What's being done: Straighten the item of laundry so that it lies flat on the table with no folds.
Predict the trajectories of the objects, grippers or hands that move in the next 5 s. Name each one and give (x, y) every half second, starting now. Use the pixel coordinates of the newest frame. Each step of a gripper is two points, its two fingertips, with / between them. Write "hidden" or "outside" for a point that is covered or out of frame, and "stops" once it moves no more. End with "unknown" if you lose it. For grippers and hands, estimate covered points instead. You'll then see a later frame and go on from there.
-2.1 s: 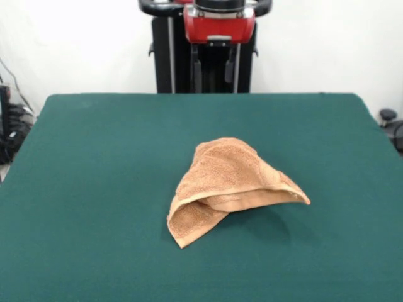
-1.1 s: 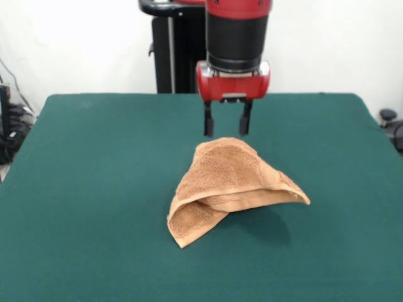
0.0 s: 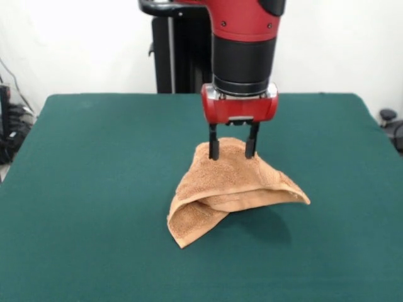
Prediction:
gripper: (248, 158)/(222, 160) (271, 163)/(246, 165) (278, 163)/(253, 165) (273, 161)/(248, 163) (263, 151)/(237, 152) (259, 149)/(233, 150) (256, 149)/(230, 150) (251, 158)/(225, 158) (251, 162)/(225, 162) (252, 164)/(227, 164) (261, 162)/(235, 163)

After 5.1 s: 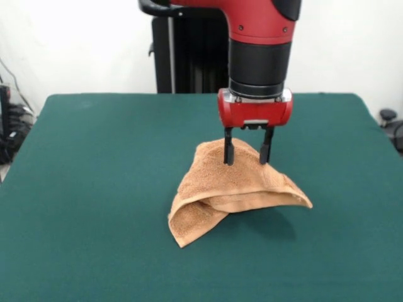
gripper: (263, 164)/(237, 165) (264, 168)/(239, 169) (255, 167)/(255, 167) (262, 165)/(262, 165) (262, 164)/(262, 164) (247, 152)/(247, 152) (212, 134)/(212, 134) (197, 111)/(197, 111) (190, 97)/(190, 97) (181, 90)/(181, 90) (181, 90)/(181, 90)

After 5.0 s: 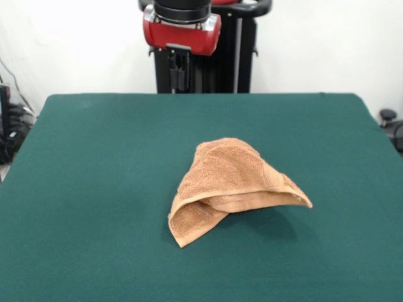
gripper: (181, 90)/(181, 90) (185, 88)/(185, 88) (178, 77)/(178, 77) (176, 69)/(176, 69) (198, 87)/(198, 87) (218, 112)/(218, 112) (227, 125)/(227, 125) (230, 139)/(230, 139) (233, 147)/(233, 147) (233, 152)/(233, 152) (233, 152)/(233, 152)

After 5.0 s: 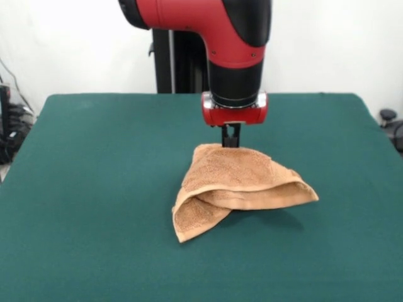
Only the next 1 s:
gripper: (233, 152)/(233, 152) (231, 143)/(231, 143) (230, 137)/(230, 137)

